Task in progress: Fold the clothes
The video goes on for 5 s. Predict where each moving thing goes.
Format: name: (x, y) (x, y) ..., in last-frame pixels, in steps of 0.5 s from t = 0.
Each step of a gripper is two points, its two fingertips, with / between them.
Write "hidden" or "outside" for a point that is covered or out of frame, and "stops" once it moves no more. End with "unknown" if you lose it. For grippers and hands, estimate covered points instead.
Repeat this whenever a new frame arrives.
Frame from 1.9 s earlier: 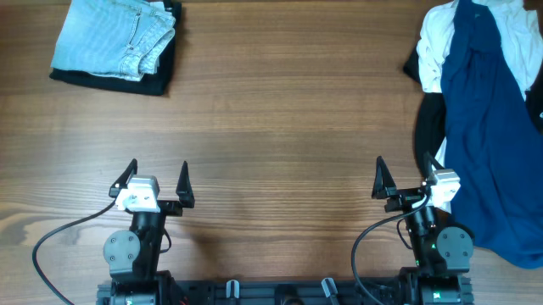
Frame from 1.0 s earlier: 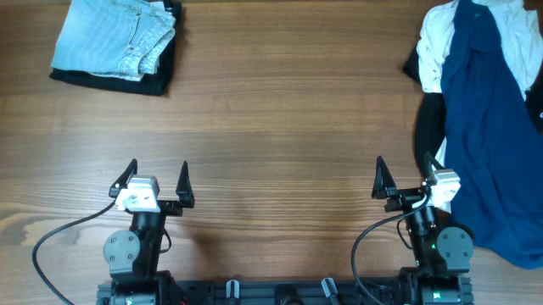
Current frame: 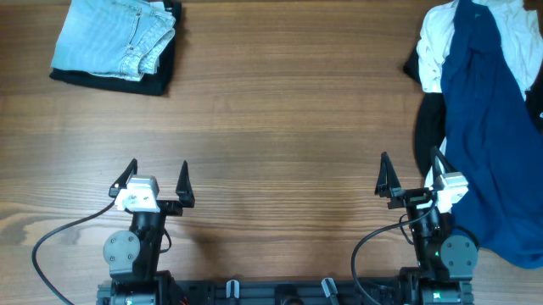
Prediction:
blue shirt: (494, 146) (494, 146) (494, 146) (494, 146) (494, 146) (494, 146) (494, 146) (494, 146) (475, 131) (381, 153) (360, 151)
robot's left gripper: (138, 160)/(184, 162) (138, 160)/(184, 162) (136, 159)/(183, 161) (130, 133)/(177, 131) (143, 102)/(186, 99) (159, 106)/(197, 102) (160, 107)/(198, 103) (161, 107)/(198, 103) (162, 104)/(196, 100) (141, 104)/(171, 96) (128, 108)/(159, 97)
robot's right gripper: (386, 153)/(432, 147) (387, 153)/(433, 147) (387, 153)/(433, 147) (383, 114)/(429, 107) (369, 56)/(411, 48) (445, 55)/(482, 65) (451, 63)/(477, 72) (456, 67)/(457, 68) (484, 16)/(484, 16) (270, 94)/(270, 94) (245, 84)/(245, 84)

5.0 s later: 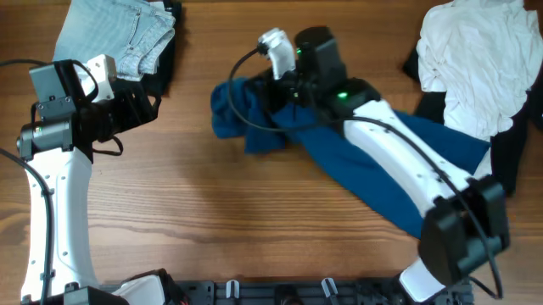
blue shirt: (360, 151) (287, 168) (288, 161) (288, 161) (288, 161) (290, 160) (250, 147) (244, 147) (248, 144) (254, 149) (265, 147)
robot's left gripper: (128, 108)/(159, 97) (121, 111)/(154, 99) (154, 134)/(186, 128) (174, 160)/(201, 156) (190, 161)/(199, 160) (181, 124)/(181, 124) (128, 53)/(128, 53) (136, 43)/(136, 43) (140, 50)/(140, 50) (108, 101)/(108, 101) (134, 69)/(134, 69)
robot's right gripper: (245, 84)/(245, 84) (191, 115)/(191, 115) (276, 68)/(310, 60) (288, 87)/(322, 75) (290, 86)/(324, 74) (307, 99)/(336, 90) (340, 186)/(380, 191) (320, 227)/(346, 233) (333, 217)/(334, 217) (389, 217)/(389, 217) (389, 107)/(390, 107)

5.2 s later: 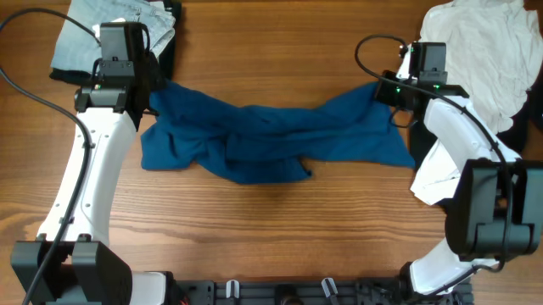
blue shirt: (271, 135) (271, 135) (271, 135) (264, 133) (235, 127) (238, 129) (248, 122) (266, 109) (322, 153) (407, 212) (397, 195)
robot's left gripper: (137, 69)/(137, 69) (140, 69)/(140, 69) (140, 71)/(141, 71) (133, 56)/(133, 56) (127, 36)/(127, 36) (141, 48)/(141, 48) (130, 38)/(130, 38) (110, 27)/(110, 27) outside (63, 70)/(63, 70) (229, 117)/(233, 118)
robot's right gripper: (379, 86)/(385, 88) (376, 116)/(391, 120) (378, 124)/(385, 126) (411, 71)/(412, 71) (386, 91)/(407, 96) (329, 124)/(345, 124) (388, 70)/(388, 70) (444, 61)/(445, 61) outside outside outside

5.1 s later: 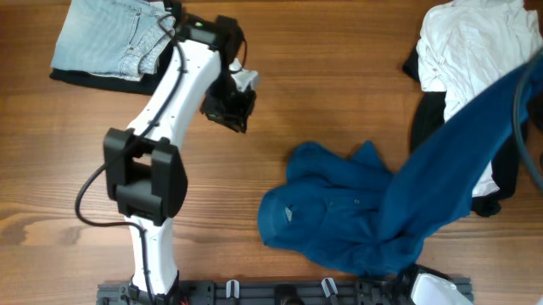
blue shirt: (395, 191) (391, 186) (388, 181) (387, 180) (300, 130) (302, 130) (301, 130) (301, 130) (301, 130) (301, 130) (305, 127)
robot's left gripper: (241, 128)/(244, 128) (280, 137)/(303, 149) (295, 144)/(319, 164) (297, 153)/(297, 153) (170, 88)/(197, 91) (230, 126)/(263, 137) (261, 184)/(289, 199) (272, 195)/(296, 206) (275, 192)/(297, 206) (283, 195)/(287, 197) (289, 167)/(289, 167)
robot's right gripper: outside (500, 34)/(501, 34) (500, 34)/(501, 34) (500, 34)/(501, 34) (498, 37)/(498, 37) stops

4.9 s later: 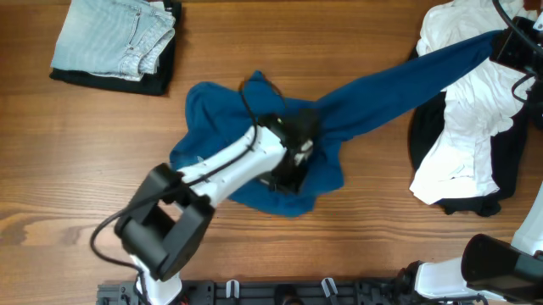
blue shirt: (301, 130) (324, 122) (348, 123) (346, 123) (348, 122) (333, 113) (298, 128) (314, 133) (311, 129) (315, 123) (317, 115)
robot's left gripper: (287, 192)/(287, 192) (221, 89)/(221, 89) (223, 111)/(254, 106) (244, 158)/(268, 149) (262, 154)/(262, 153) (160, 79)/(161, 78) outside (111, 30)/(112, 29) (157, 3)/(158, 3) (172, 2)/(172, 2) outside
robot's right gripper: (496, 38)/(497, 39) (498, 36)/(498, 36) (519, 28)/(520, 28) (515, 30)/(516, 30) (514, 32)/(515, 32) (535, 43)/(536, 43) outside (535, 55)/(536, 55) (508, 40)/(509, 40) (505, 45)/(506, 45) outside

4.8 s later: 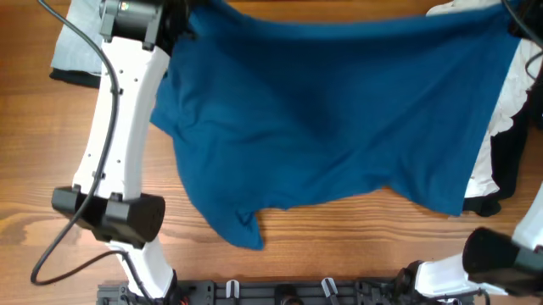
blue shirt: (322, 113) (310, 118) (301, 125) (300, 130) (299, 130) (299, 130) (299, 130) (301, 127) (304, 121) (307, 114) (307, 114)
robot's left gripper: outside outside (199, 58)/(199, 58) (181, 96)/(216, 89) (162, 79)/(211, 66) (223, 180)/(265, 172) (250, 241)/(275, 241) (240, 212)/(240, 212) (234, 119)/(234, 119) (217, 119)/(217, 119) (217, 122)/(217, 122)
robot's right gripper: outside (449, 2)/(450, 2) (451, 52)/(452, 52) (435, 69)/(460, 77) (459, 69)/(496, 84) (448, 96)/(483, 116) (441, 98)/(475, 118) (441, 98)/(474, 116) (437, 109)/(468, 126) (434, 156)/(452, 173) (435, 173)/(451, 186)

